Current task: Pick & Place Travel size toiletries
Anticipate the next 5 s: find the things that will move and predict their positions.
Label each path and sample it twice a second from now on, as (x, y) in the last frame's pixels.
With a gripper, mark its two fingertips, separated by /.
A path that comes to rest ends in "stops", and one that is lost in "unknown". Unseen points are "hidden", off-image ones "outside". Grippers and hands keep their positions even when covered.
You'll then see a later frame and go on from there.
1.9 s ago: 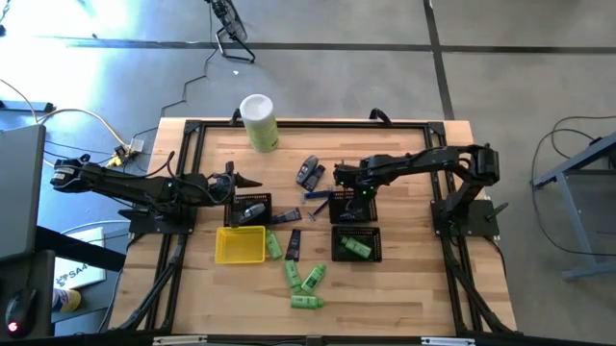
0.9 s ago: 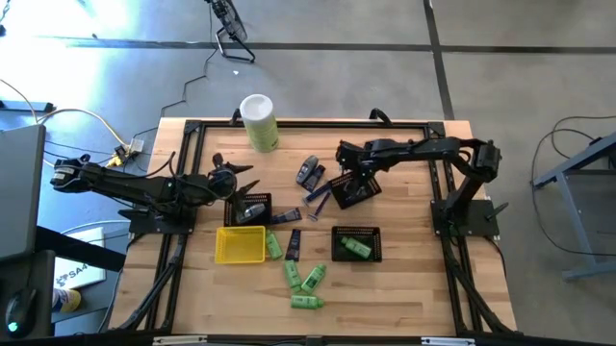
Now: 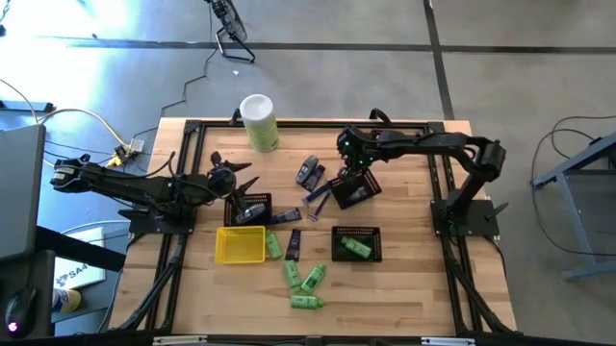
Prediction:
black mesh basket: (354, 188) (358, 196) (358, 204) (358, 210) stops
dark gray toiletry tube: (356, 195) (360, 202) (359, 210) (358, 217) stops
robot's right gripper: (346, 163)/(346, 163) (354, 176)/(354, 176) (355, 189)/(355, 189) (356, 186)/(356, 186) (343, 179)/(344, 179) (338, 178)/(338, 178) (323, 183)/(323, 183) (321, 194)/(321, 194) (316, 203)/(316, 203) (309, 208)/(309, 208) (306, 212)/(306, 212)

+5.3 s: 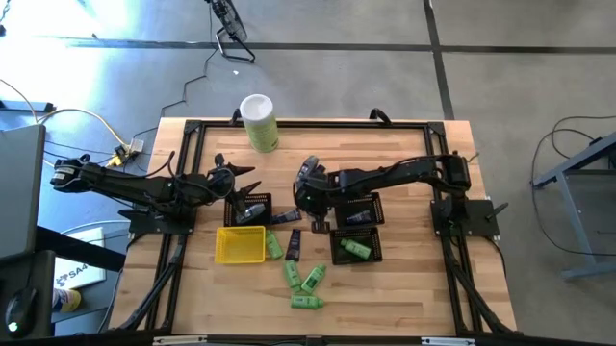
blue disposable razor: hidden (321, 205) hidden hidden hidden hidden hidden hidden (300, 180) (291, 180) (287, 180)
robot's left gripper: (256, 168)/(261, 181) (256, 168)/(261, 181) (256, 168)/(261, 181) (256, 168)/(261, 181) (256, 168)/(261, 181) (256, 168)/(261, 181) (256, 168)/(261, 181) (256, 168)/(261, 181) (266, 178)/(268, 192) (278, 180)/(279, 195) (292, 180)/(294, 195)
robot's right gripper: (308, 210)/(308, 210) (317, 212)/(316, 208) (319, 217)/(316, 205) (318, 215)/(315, 206) (318, 217)/(316, 210) (317, 215)/(316, 213) (315, 209)/(315, 208) (311, 190)/(310, 188) (294, 181)/(294, 179) (286, 183)/(286, 181) (282, 185)/(282, 183)

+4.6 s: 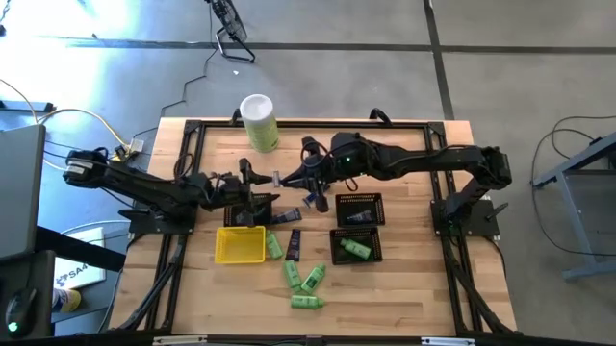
blue disposable razor: (290, 180) (287, 181) (286, 181) (286, 182) (285, 183) (284, 185) (281, 190) (268, 202) (254, 222) (248, 237) (245, 243)
robot's left gripper: (280, 180)/(281, 195) (293, 180)/(295, 195) (294, 183)/(295, 193) (294, 186)/(294, 189) (294, 187)/(294, 189) (294, 188)/(294, 190) (288, 193)/(288, 195) (262, 210)/(262, 212) (245, 240)/(245, 242) (235, 249)/(236, 250) (234, 249)/(235, 252)
robot's right gripper: (285, 184)/(285, 182) (282, 185)/(281, 183) (282, 185)/(281, 183) (282, 185)/(281, 183) (282, 184)/(281, 181) (284, 183)/(283, 166) (317, 173)/(317, 158) (315, 173)/(316, 164) stops

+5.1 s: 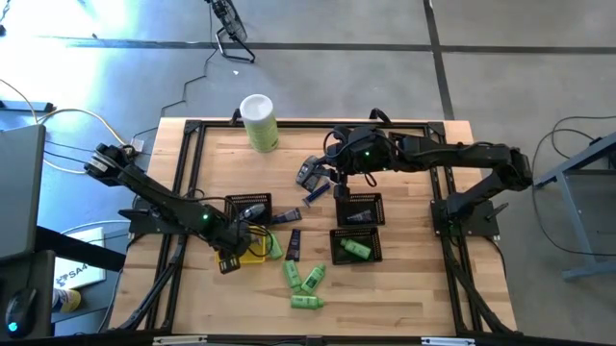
robot's left gripper: (234, 248)/(235, 253) (231, 253)/(232, 257) (244, 248)/(244, 248) (275, 230)/(275, 230) (283, 222)/(283, 222) (294, 214)/(294, 214) (289, 207)/(289, 207) (282, 205)/(282, 205) (273, 201)/(273, 201) (270, 205)/(270, 205) (270, 206)/(270, 206)
robot's right gripper: (313, 171)/(314, 164) (315, 172)/(316, 166) (318, 174)/(318, 168) (326, 180)/(326, 174) (326, 180)/(326, 174) (326, 182)/(326, 177) (329, 186)/(329, 181) (344, 172)/(345, 167) (363, 175)/(364, 170) (365, 181)/(366, 176) (363, 182)/(364, 177)

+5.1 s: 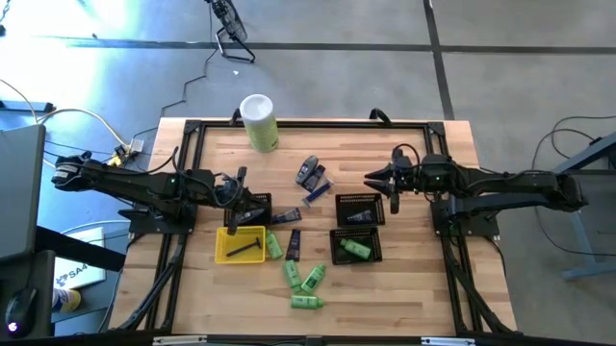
robot's left gripper: (270, 205)/(270, 205) (270, 205)/(270, 205) (271, 204)/(271, 204) (270, 204)/(270, 204) (270, 204)/(270, 204) (271, 204)/(271, 204) (270, 191)/(270, 191) (269, 206)/(269, 206) (268, 206)/(268, 206) (257, 205)/(257, 205) (250, 209)/(250, 209)

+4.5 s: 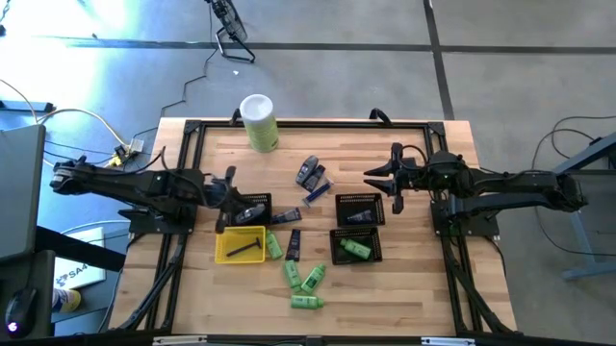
robot's right gripper: (364, 179)/(364, 174) (364, 179)/(364, 174) (363, 177)/(363, 171) (334, 188)/(334, 182) (306, 198)/(305, 191) (288, 214)/(286, 208) (285, 227)/(282, 221) (294, 232)/(290, 228) (297, 236)/(291, 230) (301, 240)/(290, 230) (304, 240)/(294, 231)

